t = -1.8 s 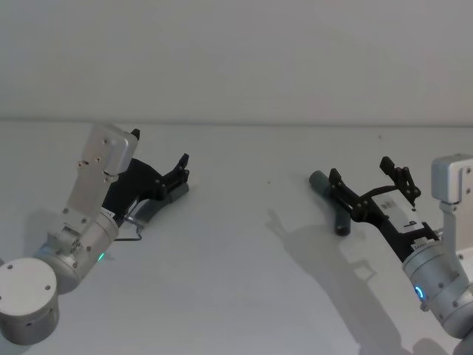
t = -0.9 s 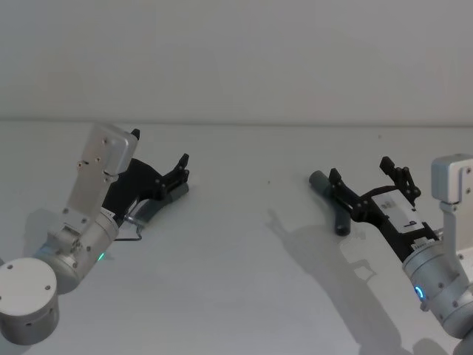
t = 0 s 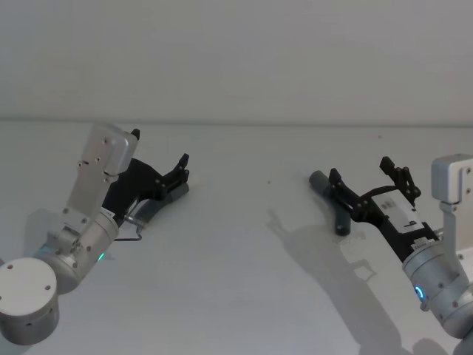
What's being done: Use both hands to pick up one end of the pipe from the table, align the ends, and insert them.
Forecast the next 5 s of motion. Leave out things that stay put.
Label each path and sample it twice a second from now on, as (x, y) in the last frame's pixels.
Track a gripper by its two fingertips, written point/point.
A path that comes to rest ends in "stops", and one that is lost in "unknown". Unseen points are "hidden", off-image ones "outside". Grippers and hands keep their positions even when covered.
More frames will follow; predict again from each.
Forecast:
robot's left gripper: (138, 130)/(185, 156) (139, 131)/(186, 156) (152, 144)/(194, 173) (154, 155)/(189, 185) (152, 161)/(184, 190) (152, 167)/(182, 194) (157, 170)/(185, 197) (160, 175)/(187, 202) (164, 179)/(190, 206) (170, 183)/(189, 202) (171, 184)/(187, 201)

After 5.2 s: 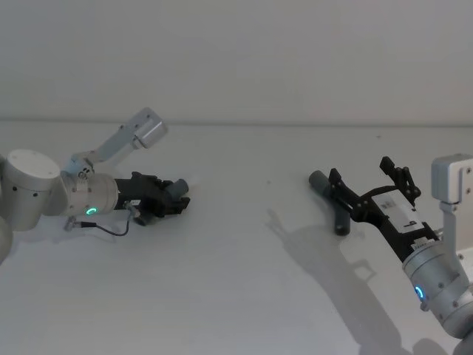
robot's right gripper: (333, 173)/(383, 160) (333, 173)/(383, 160) (333, 173)/(383, 160) (333, 173)/(383, 160) (333, 173)/(383, 160) (331, 171)/(379, 157) (324, 170)/(369, 151) (323, 167)/(366, 151) (319, 181)/(360, 167) (313, 193)/(353, 178) (307, 202)/(346, 187)

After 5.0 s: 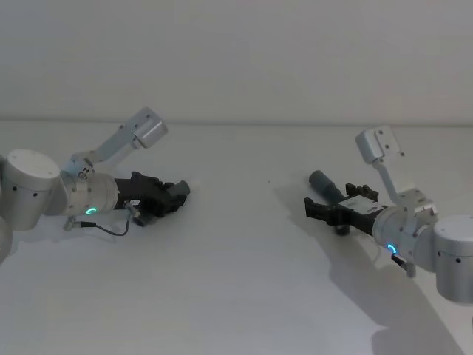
gray hose with white connector: (166, 200) (166, 200) (166, 200) (166, 200) (166, 200) (166, 200) (169, 183) (171, 158) (171, 155) (173, 155) (180, 166)
gray hose with wide socket: (333, 201) (333, 201) (333, 201) (326, 203) (324, 204) (324, 204) (327, 186) (332, 159) (322, 173) (313, 186) (305, 201)
robot's left gripper: (174, 188)/(183, 198) (174, 188)/(183, 198) (174, 187)/(183, 198) (174, 187)/(183, 198) (174, 188)/(183, 198) (174, 187)/(183, 197) (178, 170)/(187, 181) (184, 145)/(191, 159) (185, 139)/(190, 155) (192, 145)/(194, 162) (202, 159)/(202, 176)
robot's right gripper: (307, 202)/(346, 187) (304, 206)/(343, 192) (305, 207)/(342, 195) (313, 205)/(333, 198) (318, 203)/(329, 200) (318, 203)/(329, 199) (322, 184)/(333, 179) (325, 160)/(336, 153) (320, 164)/(329, 155) (307, 198)/(313, 186) (293, 236)/(297, 223)

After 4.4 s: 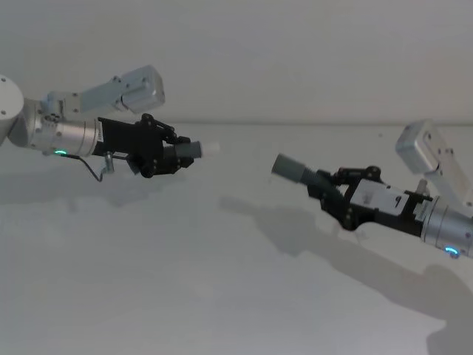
gray hose with white connector: (171, 153) (179, 164) (186, 175) (194, 186) (195, 189) (194, 186) (193, 184) (192, 180) (193, 176) (194, 172) (193, 167)
gray hose with wide socket: (314, 183) (306, 198) (298, 212) (290, 226) (293, 215) (294, 212) (291, 207) (286, 201) (284, 198) (283, 194) (283, 187)
robot's left gripper: (190, 142)/(193, 159) (200, 156)/(201, 173) (208, 169)/(208, 186) (216, 177)/(215, 194) (217, 182)/(215, 199) (215, 179)/(213, 196) (215, 177)/(213, 194) (214, 175)/(211, 191) (216, 168)/(214, 185) (217, 165)/(215, 182) (215, 160)/(214, 177)
robot's right gripper: (310, 189)/(317, 177) (294, 232)/(299, 219) (288, 240)/(292, 227) (287, 232)/(291, 219) (289, 222)/(294, 209) (290, 217)/(295, 204) (287, 213)/(291, 201) (282, 206)/(287, 194) (279, 204)/(284, 192) (278, 199)/(283, 187) (277, 191)/(282, 180)

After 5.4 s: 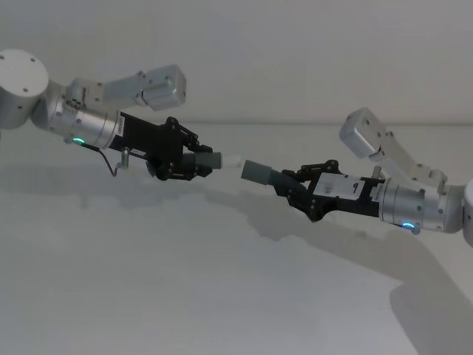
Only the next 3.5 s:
gray hose with white connector: (191, 161) (190, 158) (189, 160) (190, 160) (193, 160) (198, 162) (202, 165) (202, 166)
robot's left gripper: (212, 152)/(212, 169) (211, 149)/(211, 165) (210, 151)/(210, 167) (211, 153)/(210, 169) (215, 153)/(214, 169) (220, 156)/(219, 172) (223, 159)/(221, 175) (223, 160)/(221, 176)

